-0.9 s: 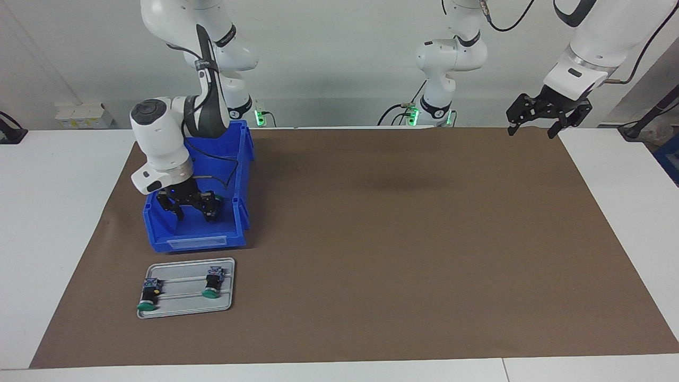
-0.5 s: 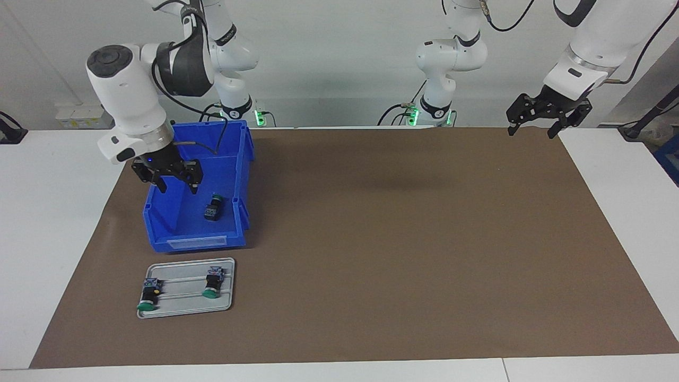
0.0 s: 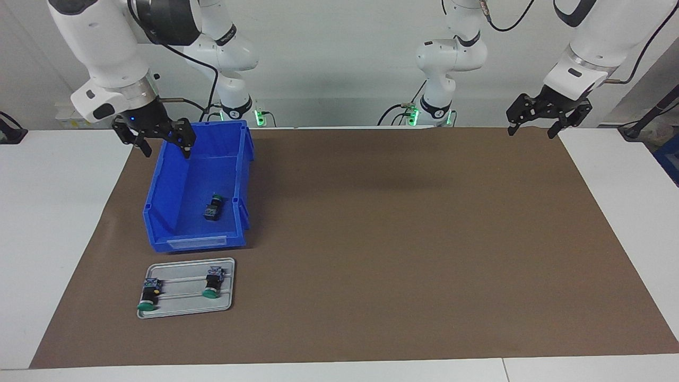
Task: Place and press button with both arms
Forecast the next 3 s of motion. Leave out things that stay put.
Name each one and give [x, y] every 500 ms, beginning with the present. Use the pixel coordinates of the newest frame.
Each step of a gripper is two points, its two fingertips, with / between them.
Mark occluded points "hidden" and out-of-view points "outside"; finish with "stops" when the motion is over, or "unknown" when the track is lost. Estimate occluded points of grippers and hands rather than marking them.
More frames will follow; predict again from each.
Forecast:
robot's right gripper: [150, 154]/[186, 155] [136, 129]/[178, 130] [130, 137]/[171, 137] [146, 141]/[186, 140] [147, 133]/[187, 133] [147, 133]/[187, 132] [143, 141]/[184, 140]

